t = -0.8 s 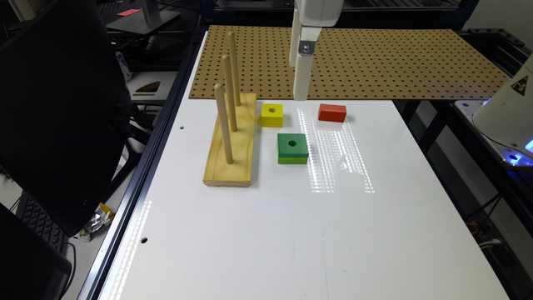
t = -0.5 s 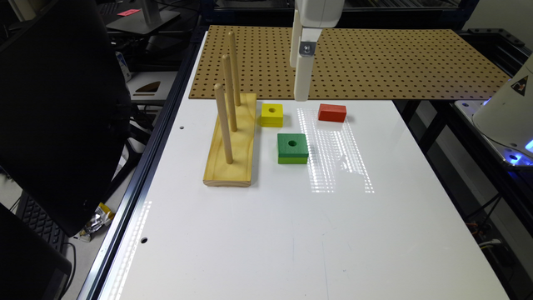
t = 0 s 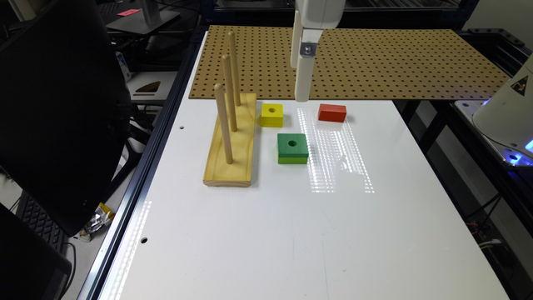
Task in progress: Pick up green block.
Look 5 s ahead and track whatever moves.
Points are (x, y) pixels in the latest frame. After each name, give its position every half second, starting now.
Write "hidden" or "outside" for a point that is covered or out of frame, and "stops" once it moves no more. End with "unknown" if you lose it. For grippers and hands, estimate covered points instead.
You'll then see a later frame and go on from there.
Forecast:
gripper: (301, 79) (303, 89) (303, 90) (301, 87) (299, 82) (294, 99) (294, 104) (303, 107) (310, 117) (310, 120) (307, 130)

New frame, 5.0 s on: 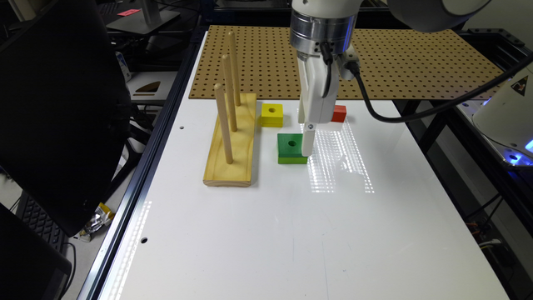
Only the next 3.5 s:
green block with hole: (292, 148) (292, 148) (292, 148) (292, 148) (292, 148) (292, 150) (294, 138) (296, 121)
gripper: (307, 130) (301, 128) (296, 131) (293, 142) (293, 147) (293, 147) (293, 137) (294, 125)

